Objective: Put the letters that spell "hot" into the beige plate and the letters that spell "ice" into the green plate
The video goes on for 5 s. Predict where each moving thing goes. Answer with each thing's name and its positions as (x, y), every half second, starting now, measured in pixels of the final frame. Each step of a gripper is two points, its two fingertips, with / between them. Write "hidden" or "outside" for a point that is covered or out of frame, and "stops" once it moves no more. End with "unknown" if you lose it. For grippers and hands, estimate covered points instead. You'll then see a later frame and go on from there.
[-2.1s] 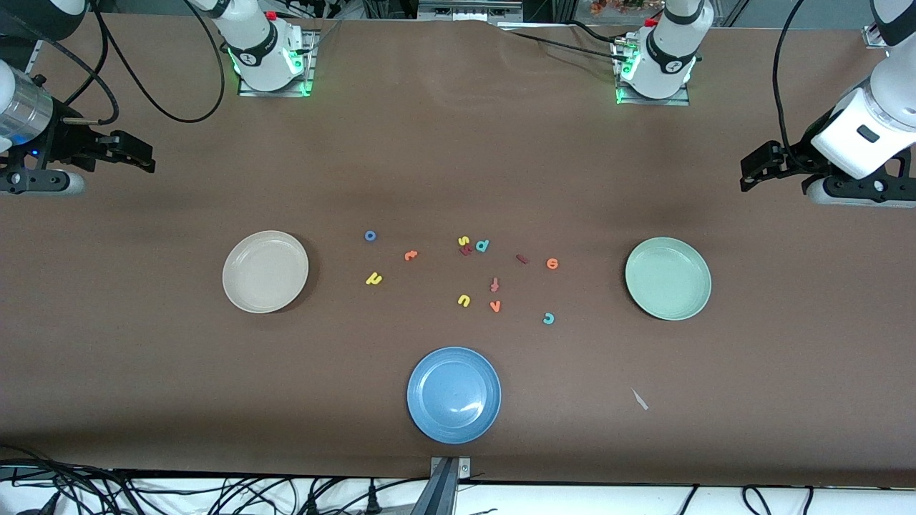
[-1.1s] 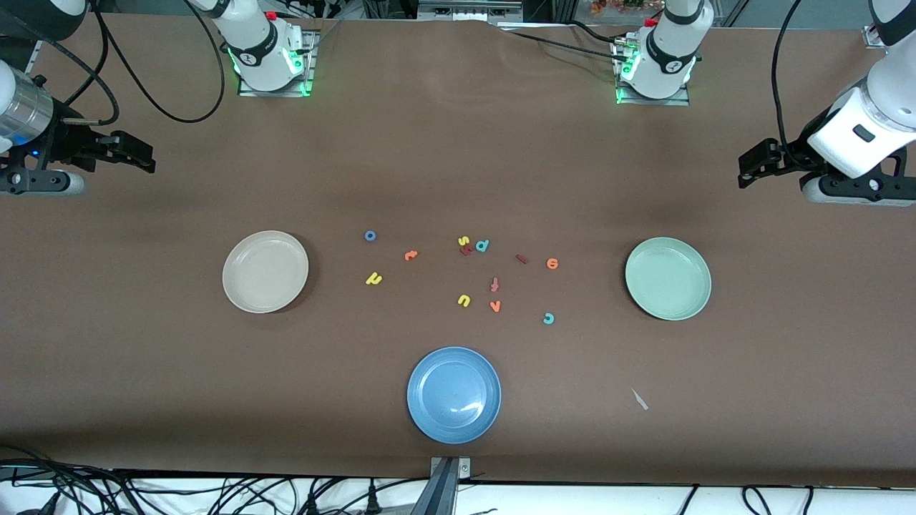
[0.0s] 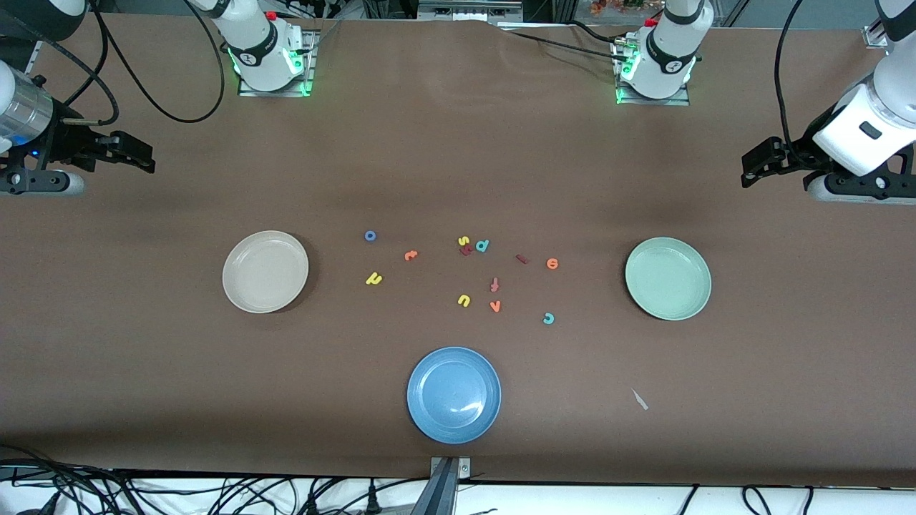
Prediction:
robot's right gripper: (97, 167)/(151, 168) (97, 167)/(151, 168) (97, 167)/(151, 168) (98, 168)/(152, 169) (124, 177)/(176, 176) (182, 190)/(231, 194) (253, 202)/(295, 210) (316, 217)/(354, 225) (346, 225)/(381, 232) (352, 224)/(386, 231) (355, 229)/(387, 235)

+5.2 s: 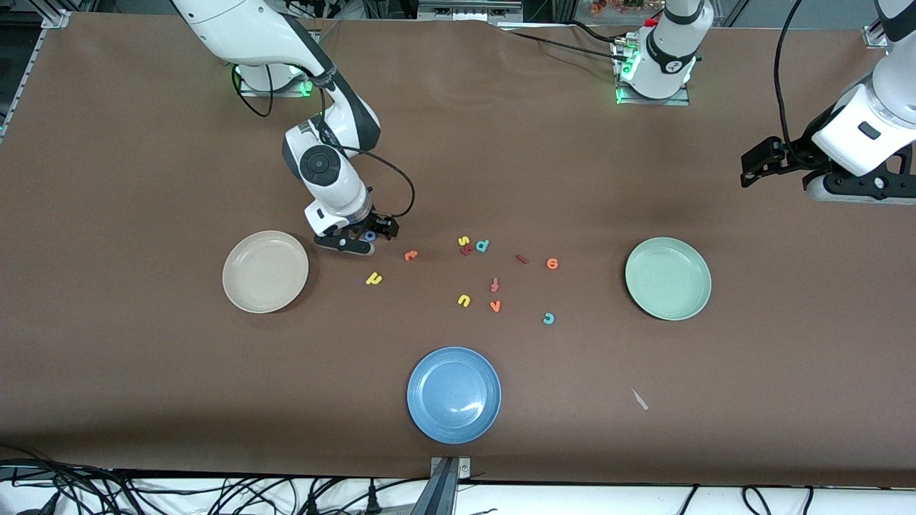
blue letter o: (371, 236) (371, 236) hidden hidden hidden hidden hidden hidden (268, 275) hidden hidden
robot's left gripper: (744, 180)/(802, 181) (744, 180)/(802, 181) (740, 179)/(798, 181) (738, 179)/(797, 181) (742, 180)/(801, 181) (724, 190)/(781, 194) (635, 243)/(683, 253) (595, 273)/(638, 283) (545, 274)/(582, 287) (546, 271)/(582, 283) (544, 260)/(579, 270)
robot's right gripper: (357, 231)/(388, 237) (360, 235)/(385, 239) (361, 236)/(381, 238) (360, 238)/(378, 241) (361, 239)/(376, 241) (364, 240)/(374, 242) (349, 243)/(360, 244) (288, 261)/(299, 259) (257, 270)/(280, 268) (289, 267)/(325, 279) (333, 267)/(359, 292)

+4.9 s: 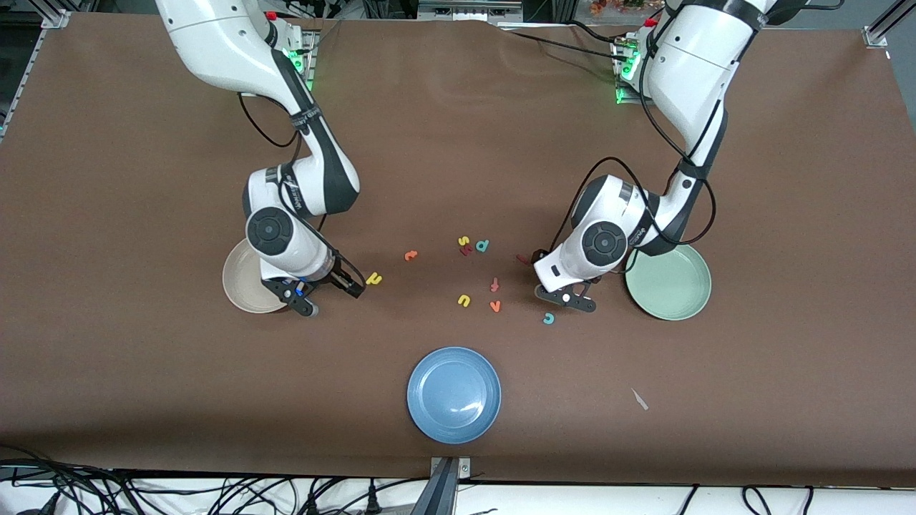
yellow letter h: (374, 279) (374, 279) (374, 279) (374, 279) (372, 280) hidden hidden (275, 260) hidden (275, 260) (275, 260)
robot's left gripper: (543, 261)/(579, 271) (539, 258)/(575, 266) (544, 258)/(568, 264) (551, 260)/(561, 262) (563, 263)/(573, 265) (630, 275)/(641, 278) (645, 272)/(666, 279) (602, 270)/(638, 288) (564, 289)/(598, 310) (538, 307)/(570, 329) (536, 309)/(553, 322)
robot's right gripper: (325, 267)/(354, 290) (354, 270)/(377, 297) (363, 270)/(382, 294) (369, 278)/(379, 289) (372, 282)/(378, 289) (330, 275)/(339, 279) (273, 263)/(284, 264) (261, 256)/(286, 260) (298, 250)/(327, 272) (360, 244)/(383, 273) (392, 240)/(412, 269)

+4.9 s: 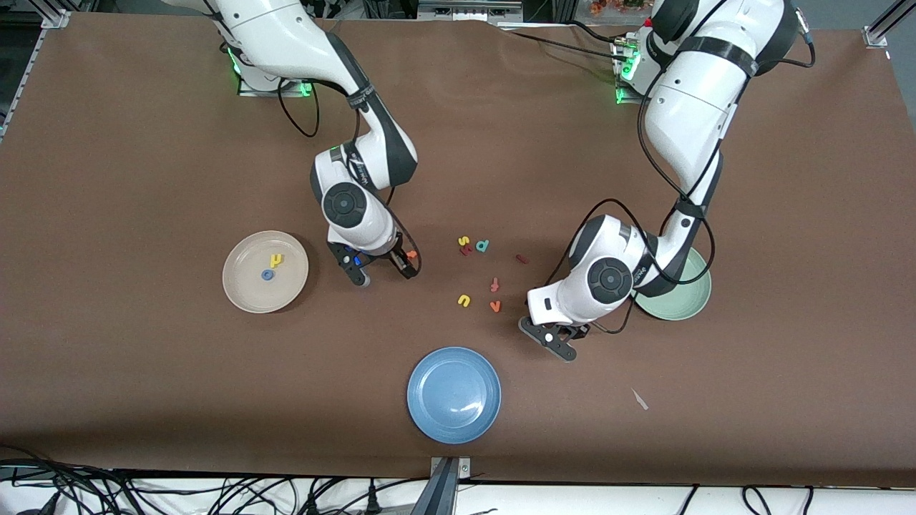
orange letter t: (411, 255) (411, 255) (411, 255) (411, 255) (411, 255) hidden hidden hidden (292, 263) stops
robot's left gripper: (535, 308)/(559, 325) (541, 308)/(557, 320) (543, 305)/(559, 317) (551, 309)/(557, 314) (571, 299)/(578, 304) (667, 289)/(675, 294) (667, 259)/(685, 269) (623, 251)/(660, 265) (560, 249)/(601, 248) (507, 255)/(539, 235) (509, 257)/(538, 238)
robot's right gripper: (388, 240)/(408, 269) (397, 243)/(418, 270) (402, 252)/(416, 269) (405, 254)/(414, 267) (408, 258)/(412, 264) (378, 261)/(384, 265) (319, 263)/(326, 265) (268, 260)/(277, 261) (265, 254)/(299, 261) (256, 250)/(294, 261) (255, 245)/(294, 256)

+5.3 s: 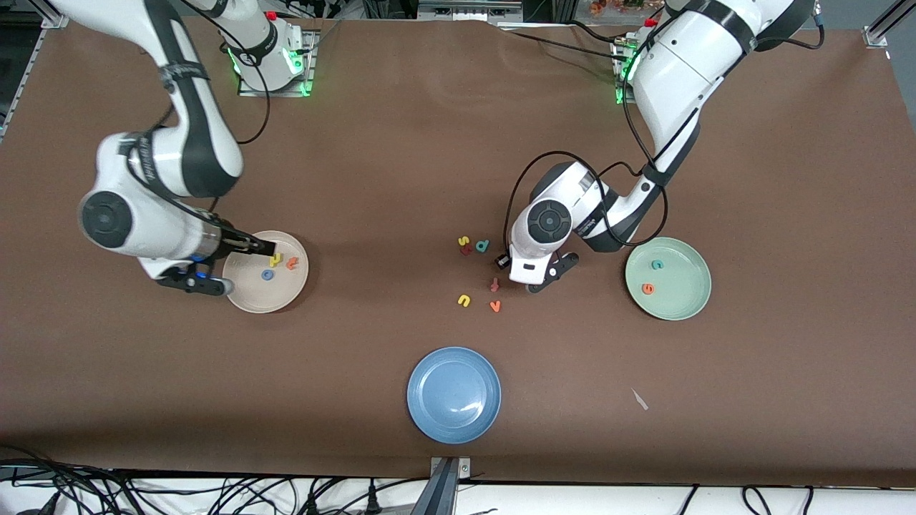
robot's left gripper: (509, 255)/(525, 243) (516, 263)/(527, 253) (519, 261)/(521, 259) (564, 263)/(566, 261) (638, 268)/(641, 267) (638, 266)/(664, 262) (621, 274)/(663, 268) (633, 257)/(683, 250) (694, 234)/(750, 237) (730, 208)/(788, 211) (733, 187)/(792, 191)
robot's right gripper: (230, 241)/(270, 249) (160, 207)/(208, 207) (110, 161)/(166, 161) (100, 154)/(156, 155) (98, 154)/(154, 154) (97, 157)/(153, 160) (100, 159)/(155, 163) stops

